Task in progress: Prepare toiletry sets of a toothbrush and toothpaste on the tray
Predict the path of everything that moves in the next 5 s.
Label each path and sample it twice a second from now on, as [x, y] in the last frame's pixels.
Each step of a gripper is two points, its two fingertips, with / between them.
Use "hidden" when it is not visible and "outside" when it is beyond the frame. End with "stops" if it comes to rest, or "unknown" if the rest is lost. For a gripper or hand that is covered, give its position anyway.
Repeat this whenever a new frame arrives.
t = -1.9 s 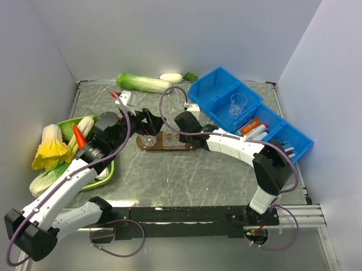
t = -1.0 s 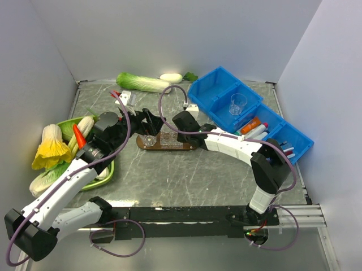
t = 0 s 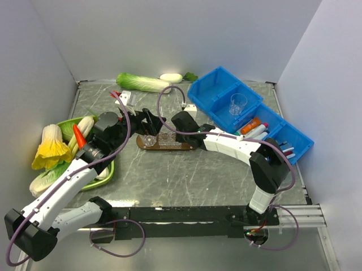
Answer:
robot's left gripper: [148, 113]/[165, 118] [146, 113]/[163, 117] [142, 113]/[160, 117] [131, 109]/[150, 111] [128, 110]/[148, 111] [124, 110]/[143, 109] [125, 111]/[145, 111] stops
robot's right gripper: [177, 136]/[182, 136] [176, 132]/[186, 132] [192, 126]/[206, 126] [220, 115]/[234, 114] [228, 101]/[239, 100] [227, 103]/[234, 101] [229, 104]/[235, 102] [230, 102]/[236, 101] [230, 106]/[235, 104] stops

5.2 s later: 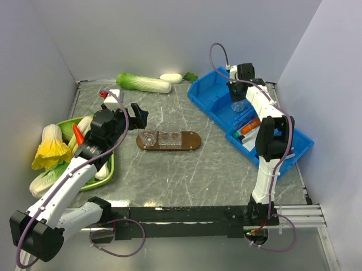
clear plastic cup: [239, 101] [238, 94] [214, 109] [200, 133] [197, 135] [195, 135] [193, 135] stops
robot's left gripper: [128, 111]/[147, 112] [127, 111]/[146, 111] [116, 104]/[134, 100] [116, 97]/[135, 94] stops
robot's right gripper: [234, 100]/[234, 100] [230, 92]/[230, 92] [208, 109]/[208, 109] [196, 134]/[196, 134] [189, 134]/[189, 134] [187, 134]/[187, 134] [186, 136]/[186, 136] [185, 136]/[185, 136] stops

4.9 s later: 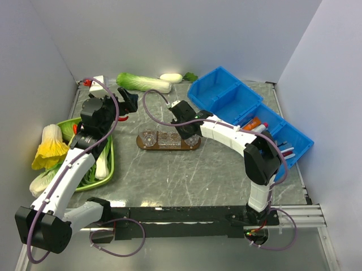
robot's right gripper: [184, 136]/[186, 135] [183, 136]/[187, 133] [183, 134]/[188, 130] [180, 129]/[192, 122] [199, 131]/[214, 125] [223, 124]/[237, 123] [239, 126]/[250, 130] [245, 126]/[253, 131] [243, 126]/[251, 131] stops

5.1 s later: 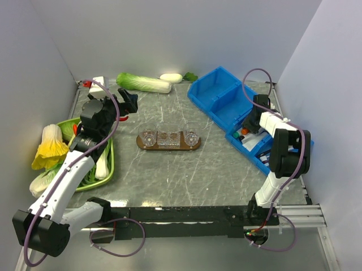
orange toothpaste tube: [251, 125] [252, 121] [252, 117] [235, 120] [217, 127] [211, 132] [210, 134] [202, 134] [188, 135] [183, 151] [181, 158]
robot's left gripper: [117, 97]/[136, 95] [118, 97]/[137, 95] [143, 103]/[161, 104] [174, 106]/[188, 106] [196, 118]/[210, 116] [206, 128]/[215, 128] [209, 128]/[211, 127] [207, 125]/[209, 124] [190, 124]/[191, 126] [187, 149]/[188, 151] [187, 151]/[187, 153]
robot's right gripper: [245, 128]/[249, 131] [248, 124]/[253, 127] [248, 124]/[254, 126] [230, 131]/[236, 131] [214, 141]/[220, 140] [206, 146]/[212, 144] [206, 146]/[212, 144] [204, 147]/[214, 143] [204, 137]/[217, 128] [193, 145]/[199, 138] [190, 146]/[192, 143]

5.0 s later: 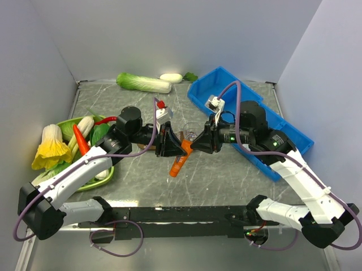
orange toothpaste tube: [181, 158] [180, 159] [183, 155] [190, 143] [184, 129] [175, 118] stops
robot's left gripper: [187, 151]/[187, 153] [187, 153]/[187, 155] [187, 150]/[186, 157] [160, 117]/[170, 131] [120, 116]/[139, 116] stops
robot's right gripper: [190, 146]/[193, 142] [188, 147]/[189, 146] [188, 147]/[188, 147] [199, 138]/[199, 138] [189, 122]/[189, 122] [177, 110]/[177, 110] [174, 111]/[174, 111] stops

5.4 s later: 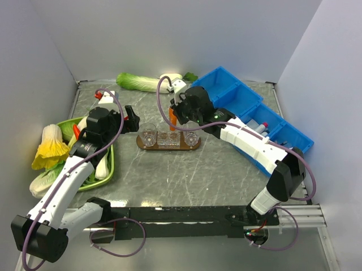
orange toothpaste tube: [173, 119] [174, 119] [174, 119] [174, 120] [173, 122] [173, 123] [173, 123] stops
robot's right gripper: [173, 113]/[173, 113] [175, 113]/[175, 113] [175, 113]/[175, 113] [174, 114]/[174, 114] [173, 115]/[173, 115] [172, 116]/[172, 116] [172, 117]/[172, 117] [172, 118]/[172, 118] [171, 119]/[171, 119] [171, 120]/[173, 118] [166, 123]/[177, 114]

